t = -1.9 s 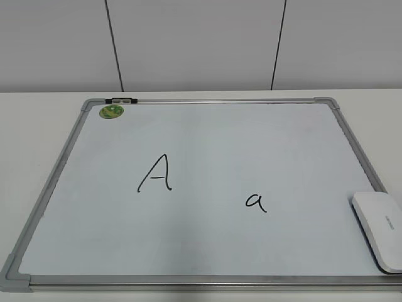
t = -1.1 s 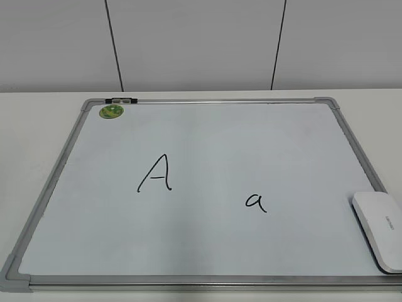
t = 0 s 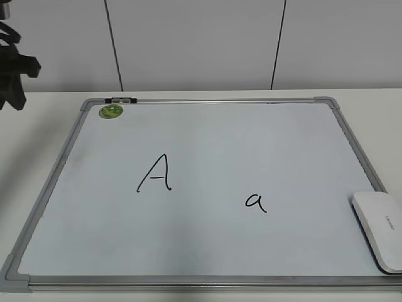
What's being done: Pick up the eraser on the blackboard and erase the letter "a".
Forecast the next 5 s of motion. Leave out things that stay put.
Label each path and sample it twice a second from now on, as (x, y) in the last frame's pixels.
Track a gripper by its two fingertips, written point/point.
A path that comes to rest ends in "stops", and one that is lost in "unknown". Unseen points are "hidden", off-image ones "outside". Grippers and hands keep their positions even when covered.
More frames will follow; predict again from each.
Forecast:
robot's left gripper: (2, 105)/(19, 106) (29, 132)/(44, 133) (39, 160)/(53, 160) (41, 164)/(55, 164) (44, 163)/(57, 163) (46, 164)/(59, 164) (53, 164)/(55, 164) stops
robot's right gripper: outside outside outside outside outside outside outside outside outside (378, 228)/outside (371, 231)/outside

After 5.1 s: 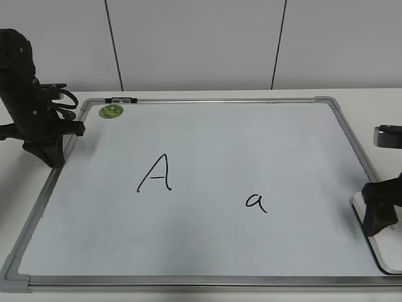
white board eraser: (385, 232) (385, 232) (385, 232) (373, 217) (340, 196) (304, 199) (269, 205) (236, 201) (240, 163) (305, 136) (334, 147)
robot's right gripper: (369, 233)/outside (360, 234)/outside (366, 236)/(401, 238) (364, 225)/(400, 228) (306, 190)/(336, 186) (267, 202)/(294, 196) (256, 210)/(283, 203) (221, 225)/(248, 216) (218, 156)/(245, 146) (306, 137)/(337, 133) (345, 146)/(374, 147)

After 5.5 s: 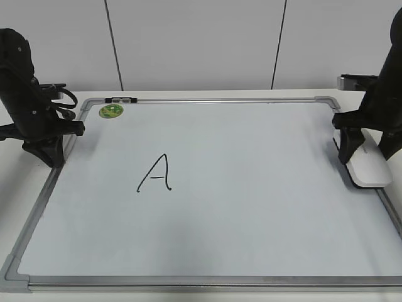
white board eraser: (362, 158) (361, 158) (359, 154) (359, 154) (357, 160) (355, 165) stops
robot's left gripper: (55, 165)/(58, 164) (55, 165)/(58, 164) (55, 165)/(58, 164) (55, 165)/(58, 164) (55, 165)/(58, 164) (55, 165)/(58, 164) (43, 157)/(58, 156) (3, 117)/(44, 116) outside/(8, 55) outside outside
robot's right gripper: (344, 161)/(373, 162) (344, 161)/(372, 162) (342, 157)/(370, 157) (342, 156)/(370, 157) (339, 169)/(367, 170) (336, 170)/(367, 171) (339, 148)/(375, 150) (357, 106)/(394, 107) (398, 99)/outside outside outside

